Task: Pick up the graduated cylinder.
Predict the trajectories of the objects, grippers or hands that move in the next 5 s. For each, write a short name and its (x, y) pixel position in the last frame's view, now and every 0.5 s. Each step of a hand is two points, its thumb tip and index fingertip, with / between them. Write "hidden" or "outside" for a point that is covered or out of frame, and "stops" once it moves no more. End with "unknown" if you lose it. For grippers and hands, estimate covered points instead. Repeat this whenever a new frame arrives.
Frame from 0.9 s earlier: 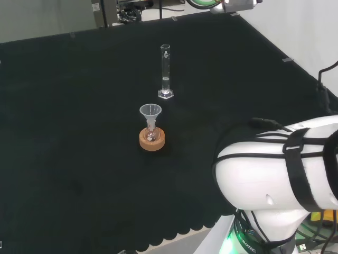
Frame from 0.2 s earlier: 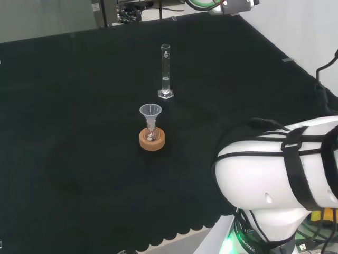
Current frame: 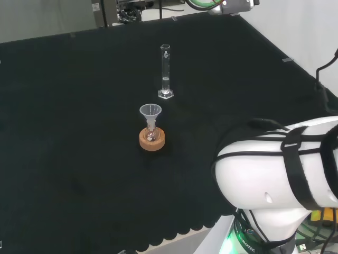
five-fingered robot hand: outside outside outside (178, 26)/(184, 8) (178, 35)/(184, 18) (176, 54)/(180, 38) (174, 64)/(174, 46) (170, 69)/(168, 49) (165, 73)/(163, 52) (162, 75)/(159, 55) (161, 76)/(158, 58)

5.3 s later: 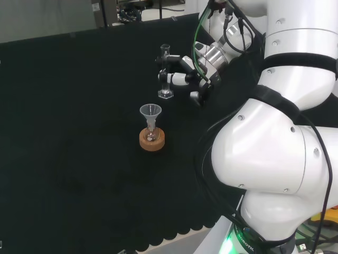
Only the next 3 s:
glass graduated cylinder: (166, 72) (166, 72) (166, 72) (166, 72) (170, 67) (174, 62) (177, 61)
five-fingered robot hand: (160, 77)/(157, 60) (160, 76)/(157, 61) (159, 75)/(157, 62) (161, 73)/(158, 65) (162, 68)/(161, 62) (166, 64)/(165, 57) (170, 63)/(168, 56)

